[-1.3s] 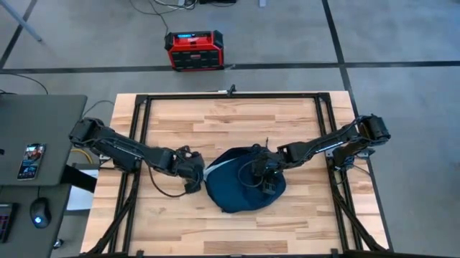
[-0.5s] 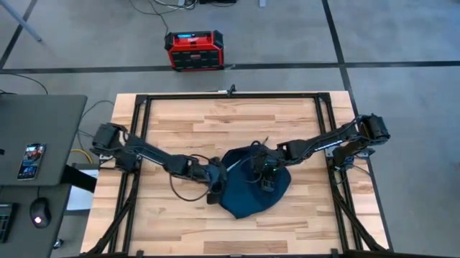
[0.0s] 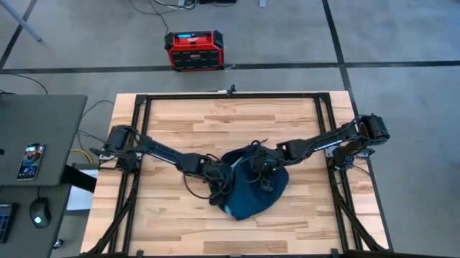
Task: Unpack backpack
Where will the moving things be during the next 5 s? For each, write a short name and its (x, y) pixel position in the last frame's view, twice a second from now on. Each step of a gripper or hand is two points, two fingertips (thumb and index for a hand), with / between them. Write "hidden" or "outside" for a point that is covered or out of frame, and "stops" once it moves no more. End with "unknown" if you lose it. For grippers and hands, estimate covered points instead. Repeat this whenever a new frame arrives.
left gripper: (229, 181)/(229, 178) (232, 170)/(234, 167) (235, 159)/(238, 156) (239, 148)/(243, 145) (240, 148)/(245, 145) (241, 148)/(247, 145) (242, 149)/(248, 145) (242, 151)/(246, 148) (241, 153)/(245, 150) stops
right gripper: (258, 177)/(258, 173) (258, 166)/(258, 162) (258, 154)/(257, 151) (258, 143)/(257, 140) (258, 143)/(256, 140) (258, 143)/(256, 140) (257, 143)/(256, 140) (257, 143)/(256, 140) (257, 143)/(255, 140) (256, 145)/(255, 142) (256, 148)/(254, 145)

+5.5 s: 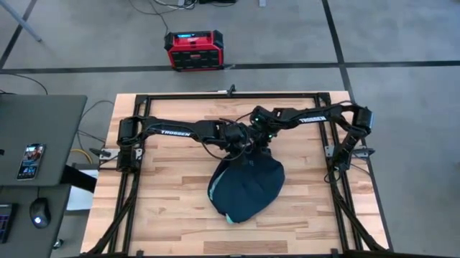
navy blue zippered bag: (246, 183) (251, 173) (261, 168) (263, 176) (262, 181) (265, 176) (267, 174) (267, 174) (269, 175) (272, 176) (275, 178)
left gripper: (240, 155)/(243, 153) (226, 161)/(228, 159) (218, 182)/(220, 177) (217, 193)/(219, 186) (231, 206)/(234, 197) (233, 185)/(235, 178) (225, 166)/(227, 160) (221, 152)/(223, 148) (226, 150)/(228, 148) (233, 155)/(235, 152) (236, 163)/(239, 161)
right gripper: (256, 151)/(253, 148) (271, 143)/(268, 140) (276, 136)/(273, 134) (270, 135)/(267, 134) (282, 150)/(275, 145) (277, 172)/(269, 167) (275, 171)/(266, 165) (274, 155)/(263, 152) (272, 150)/(260, 149) (268, 152)/(257, 151) (267, 153)/(255, 152)

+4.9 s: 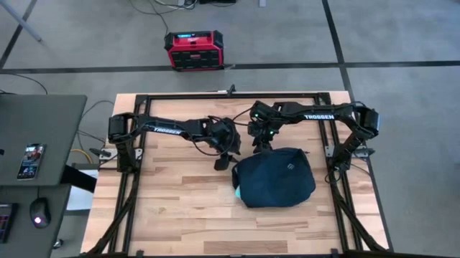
navy blue zippered bag: (275, 178) (275, 178) (275, 178) (276, 178) (278, 178) (279, 178) (278, 172) (276, 165) stops
left gripper: (236, 162)/(239, 160) (236, 166)/(239, 163) (237, 170)/(240, 168) (239, 176)/(241, 173) (243, 176)/(245, 173) (244, 175)/(246, 172) (243, 172)/(244, 169) (240, 163)/(240, 160) (238, 155)/(240, 153) (239, 157)/(240, 154) (240, 159)/(242, 156)
right gripper: (267, 153)/(255, 152) (268, 153)/(256, 152) (268, 153)/(256, 153) (269, 153)/(256, 153) (271, 153)/(257, 153) (266, 157)/(257, 155) (266, 150)/(261, 148) (267, 142)/(264, 140) (263, 144)/(260, 143) stops

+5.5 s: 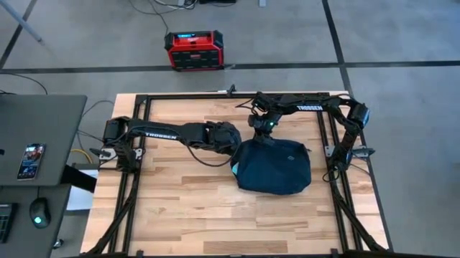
navy blue zippered bag: (272, 167) (272, 167) (272, 167) (273, 168) (272, 160) (271, 156) stops
left gripper: (236, 155)/(239, 152) (238, 155)/(239, 152) (239, 155)/(240, 152) (239, 157)/(240, 154) (237, 164)/(238, 161) (235, 168)/(237, 165) (224, 159)/(225, 156) (206, 142)/(206, 140) (195, 137)/(195, 135) (193, 140)/(193, 138) (191, 142)/(191, 139)
right gripper: (262, 143)/(259, 142) (257, 146)/(254, 144) (253, 149)/(249, 147) (249, 150)/(245, 147) (254, 135)/(250, 132) (257, 125)/(253, 123) (266, 122)/(263, 120) (279, 118)/(278, 116) (288, 120)/(288, 118) (286, 128)/(286, 126) (287, 133)/(287, 131)

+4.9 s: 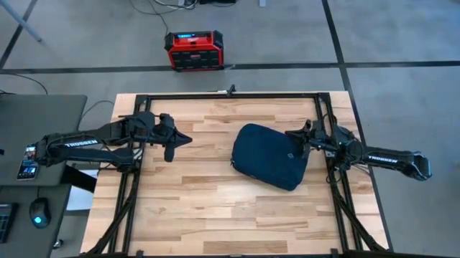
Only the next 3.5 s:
left gripper: (192, 141)/(192, 139) (189, 143)/(189, 141) (185, 145)/(185, 143) (180, 147)/(180, 145) (180, 149)/(180, 147) (183, 151)/(183, 149) stops
human hand: outside outside outside outside outside outside (9, 213)/(27, 199) (32, 206)/(45, 201)

